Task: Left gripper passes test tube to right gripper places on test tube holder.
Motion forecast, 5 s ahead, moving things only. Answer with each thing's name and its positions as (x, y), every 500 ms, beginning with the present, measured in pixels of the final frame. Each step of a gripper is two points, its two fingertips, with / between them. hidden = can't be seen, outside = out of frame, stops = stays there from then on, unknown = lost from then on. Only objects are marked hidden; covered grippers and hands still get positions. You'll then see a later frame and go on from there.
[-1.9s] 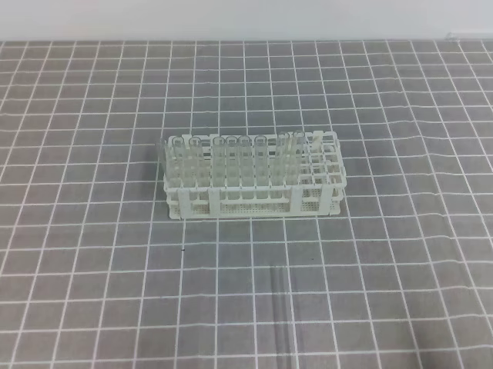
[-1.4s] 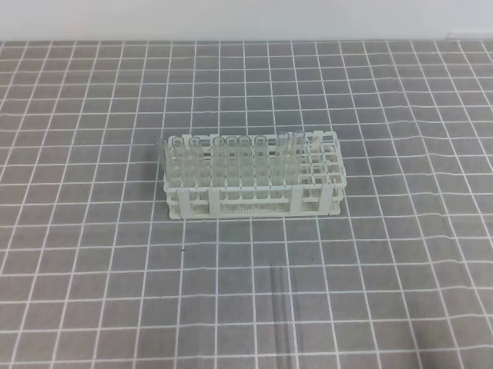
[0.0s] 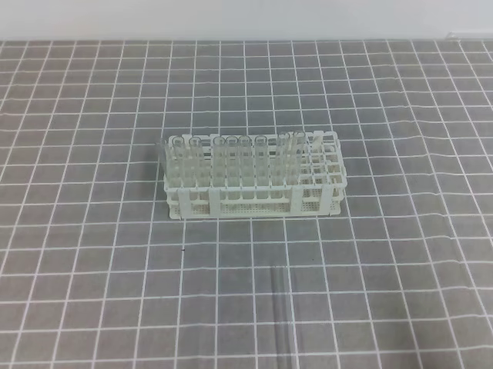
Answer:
left gripper: outside outside (143, 258)/(96, 283) (302, 338)/(266, 327) (307, 343)/(266, 332) (311, 349)/(266, 337) (306, 350)/(263, 344) (298, 353)/(268, 351) (292, 354)/(275, 354) (287, 348)/(278, 347) (280, 313)/(269, 307)

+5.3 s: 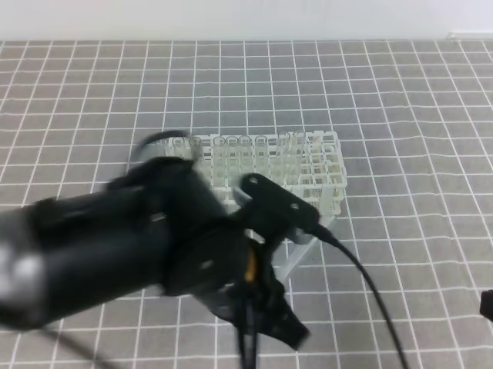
clear glass test tube: (297, 258) (218, 246) (139, 234) (142, 214) (152, 214) (147, 228) (147, 228) (148, 229) (151, 230) (154, 232) (153, 233)
left gripper: (275, 292)/(264, 283) (213, 293)/(198, 284) (150, 293)/(132, 284) (154, 270)/(136, 259) (159, 268)/(142, 255) (157, 281)/(139, 269) stops
right gripper: (481, 309)/(484, 294) (377, 286)/(377, 272) (273, 264)/(270, 250) (247, 204)/(254, 189) (210, 197)/(238, 174) (168, 200)/(222, 167) (134, 186)/(189, 159) (121, 184)/(174, 160) (121, 180)/(161, 162) (122, 176)/(148, 164) (119, 176)/(140, 166)

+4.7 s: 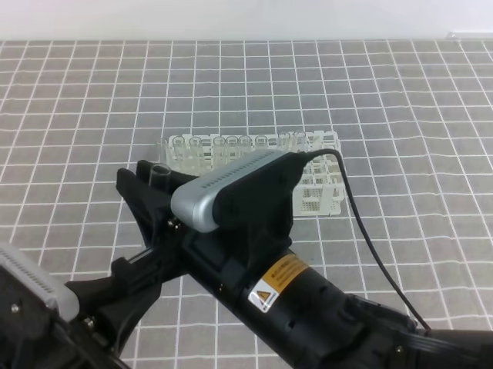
clear glass test tube: (155, 232) (153, 234) (174, 234) (184, 242) (184, 253) (229, 228) (303, 180) (359, 139) (343, 128) (332, 132) (326, 134)
left gripper: (158, 283)/(141, 271) (159, 284)/(141, 271) (154, 286)/(132, 250) (85, 307)/(68, 285) outside outside outside outside outside outside outside
right gripper: (122, 174)/(143, 165) (117, 177)/(137, 168) (140, 178)/(159, 168) (143, 184)/(161, 173) (143, 195)/(160, 183) (192, 170)/(210, 159) (275, 121)/(293, 112) (339, 81)/(356, 74) (327, 76)/(343, 70) (315, 80)/(330, 74) (309, 83)/(324, 77)

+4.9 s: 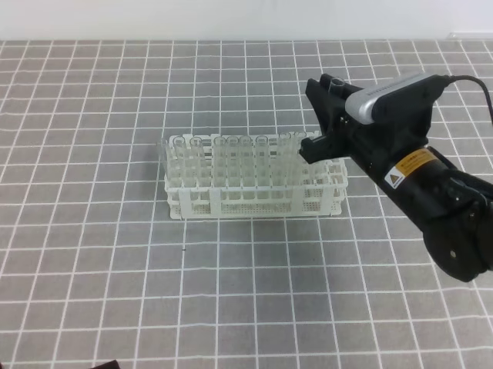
clear glass test tube: (327, 135) (321, 134) (318, 140) (315, 144) (313, 145) (311, 147) (310, 147) (310, 147) (310, 149) (310, 165) (310, 165)
right gripper: (310, 83)/(325, 77) (303, 82)/(317, 77) (302, 91)/(315, 85) (300, 97)/(313, 90) (298, 98)/(311, 91) (295, 99)/(309, 92) (295, 99)/(308, 92) (295, 99)/(308, 92) (294, 102)/(307, 96) (290, 112)/(327, 96) (371, 108)/(389, 93)

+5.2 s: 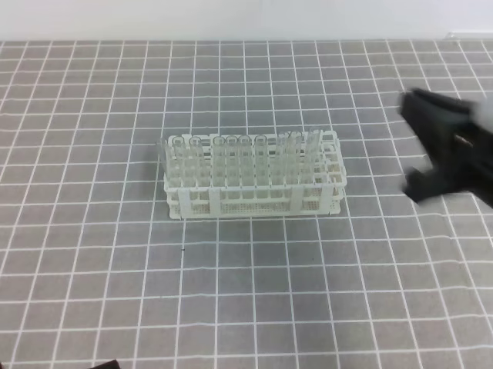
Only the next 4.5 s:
right gripper: (404, 106)/(414, 92) (466, 156)/(479, 141) outside outside outside outside outside outside outside outside

